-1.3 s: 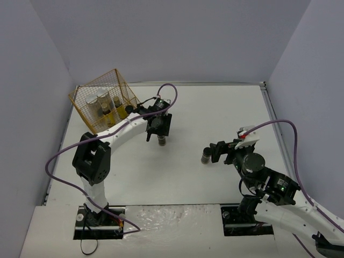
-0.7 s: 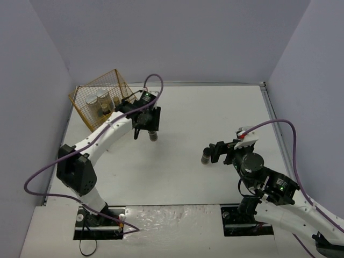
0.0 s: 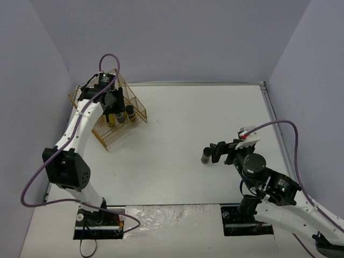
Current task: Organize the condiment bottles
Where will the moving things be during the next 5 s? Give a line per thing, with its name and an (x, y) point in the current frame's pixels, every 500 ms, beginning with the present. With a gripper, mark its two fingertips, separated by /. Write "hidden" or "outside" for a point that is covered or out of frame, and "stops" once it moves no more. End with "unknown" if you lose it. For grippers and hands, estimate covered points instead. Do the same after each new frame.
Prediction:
black-capped spice bottle: (206, 155) (206, 155) (206, 155) (206, 155) (206, 155) (206, 155) (206, 155) (206, 155) (193, 145) (152, 131) (111, 119)
robot's left gripper: (118, 112)/(124, 111) (120, 111)/(126, 110) (121, 113)/(128, 112) (119, 115)/(130, 113) (123, 108)/(140, 105) (183, 133)/(196, 141) (206, 143)/(218, 155) (204, 149)/(211, 157) (195, 142)/(200, 146) (130, 117)/(137, 118) (108, 117)/(115, 116)
robot's right gripper: (211, 144)/(232, 140) (211, 144)/(232, 140) (211, 145)/(231, 140) (211, 145)/(231, 140) (211, 145)/(232, 140) (232, 139)/(253, 140) (242, 140)/(263, 145) (242, 140)/(263, 145) (234, 139)/(256, 143) (201, 134)/(223, 133) (199, 133)/(217, 133)

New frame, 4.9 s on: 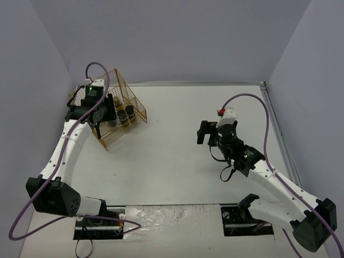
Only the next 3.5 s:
black-capped spice bottle: (111, 119) (112, 121) (114, 124) stops
robot's left gripper: (108, 116)/(115, 115) (109, 117)/(116, 116) (112, 125)/(118, 123) (108, 127)/(122, 122) (90, 117)/(111, 112) (74, 150)/(97, 144) stops
robot's right gripper: (199, 131)/(218, 131) (197, 137)/(215, 136) (199, 139)/(217, 138) (200, 139)/(218, 137) (212, 124)/(233, 122) (235, 126)/(258, 126) (237, 131)/(260, 132) (238, 131)/(261, 132)

